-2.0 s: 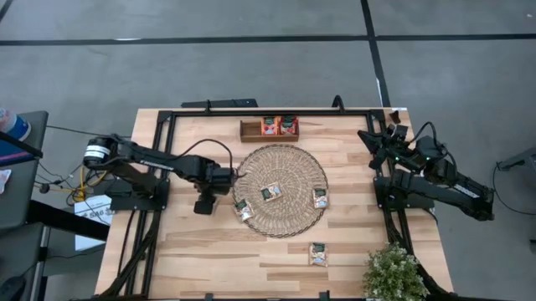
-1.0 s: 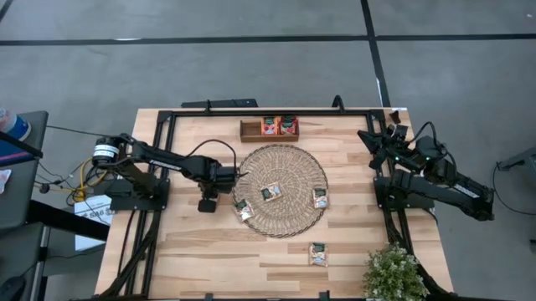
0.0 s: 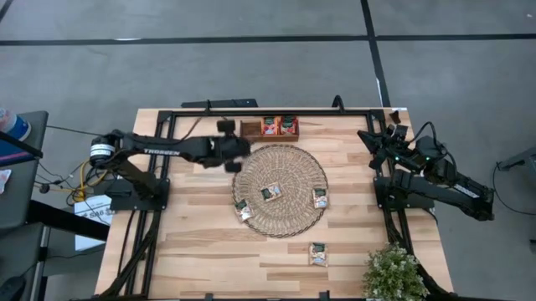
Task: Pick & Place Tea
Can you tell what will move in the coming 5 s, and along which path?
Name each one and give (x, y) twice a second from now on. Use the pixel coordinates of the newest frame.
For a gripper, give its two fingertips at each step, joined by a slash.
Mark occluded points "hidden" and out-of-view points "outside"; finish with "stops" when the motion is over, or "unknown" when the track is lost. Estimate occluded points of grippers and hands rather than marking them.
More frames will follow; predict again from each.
robot's left gripper: (239, 140)/(239, 140) (253, 117)/(253, 117) (254, 117)/(254, 117) (252, 116)/(252, 116) (254, 114)/(254, 114) (254, 117)/(254, 117) (253, 118)/(253, 118) (254, 119)/(254, 119) (253, 116)/(253, 119) (251, 102)/(252, 106) (246, 152)/(247, 155)

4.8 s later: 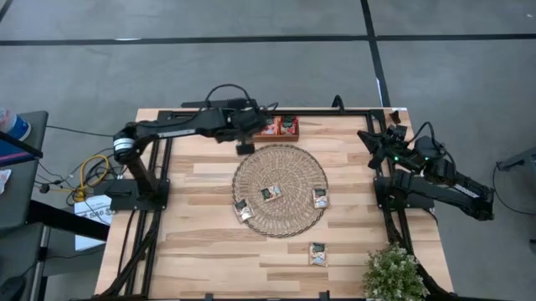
robot's left gripper: (248, 122)/(248, 125) (247, 173)/(248, 176) (236, 187)/(238, 190) (240, 200)/(241, 203) (245, 202)/(246, 205) (243, 198)/(248, 206) (239, 199)/(244, 208) (239, 200)/(243, 209) (242, 204)/(242, 206) (241, 204)/(241, 204) (241, 201)/(241, 202)

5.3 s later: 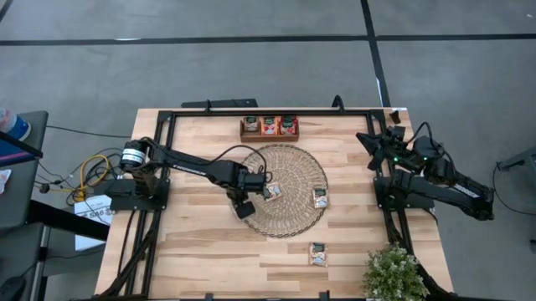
robot's left gripper: (240, 198)/(240, 198) (237, 197)/(240, 203) (235, 199)/(239, 208) (234, 201)/(237, 208) (238, 205)/(238, 206) (235, 180)/(235, 180) (253, 128)/(253, 128) (254, 109)/(254, 109) (255, 115)/(255, 115) (252, 117)/(252, 117) (252, 120)/(252, 120)

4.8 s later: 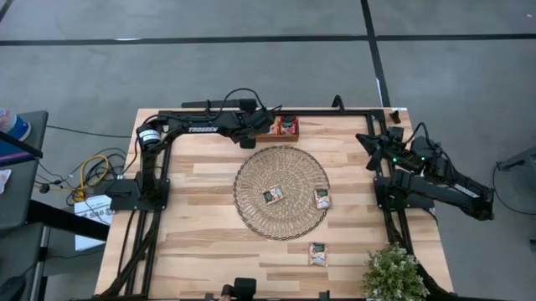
robot's left gripper: (251, 119)/(251, 119) (252, 119)/(252, 119) (250, 118)/(250, 118) (251, 117)/(251, 120) (251, 114)/(251, 118) (255, 124)/(255, 127) (277, 185)/(277, 188) (272, 189)/(275, 190) (274, 193)/(276, 192) (272, 195)/(274, 195) (267, 194)/(270, 194)

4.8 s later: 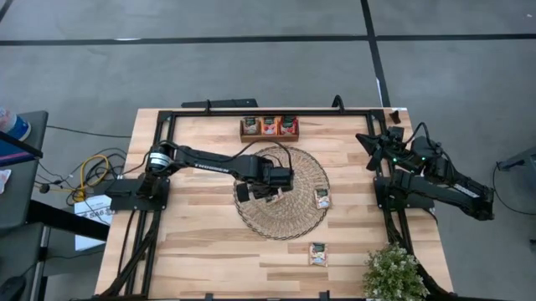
robot's left gripper: (267, 195)/(270, 194) (264, 194)/(272, 192) (261, 196)/(272, 192) (260, 199)/(271, 195) (261, 201)/(271, 196) (264, 202)/(268, 201) (265, 200)/(266, 199) (258, 187)/(258, 187) (255, 142)/(255, 142) (243, 106)/(243, 106) (245, 108)/(245, 108)

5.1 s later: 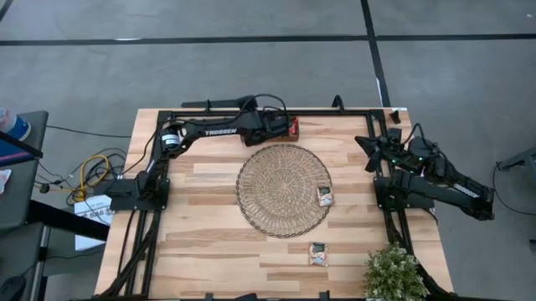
robot's left gripper: (247, 112)/(247, 112) (250, 118)/(250, 118) (248, 117)/(248, 117) (248, 118)/(248, 118) (248, 119)/(248, 119) (249, 122)/(249, 122) (249, 123)/(249, 123) (248, 119)/(248, 125) (249, 83)/(251, 90) (285, 119)/(288, 129) (246, 160)/(253, 166)
robot's right gripper: (354, 138)/(354, 138) (354, 138)/(354, 138) (354, 138)/(354, 138) (354, 138)/(354, 138) (354, 138)/(354, 138) (354, 138)/(354, 138) (354, 138)/(354, 138) (354, 138)/(354, 138) (354, 138)/(354, 138) (353, 140)/(353, 140) (345, 162)/(345, 162)

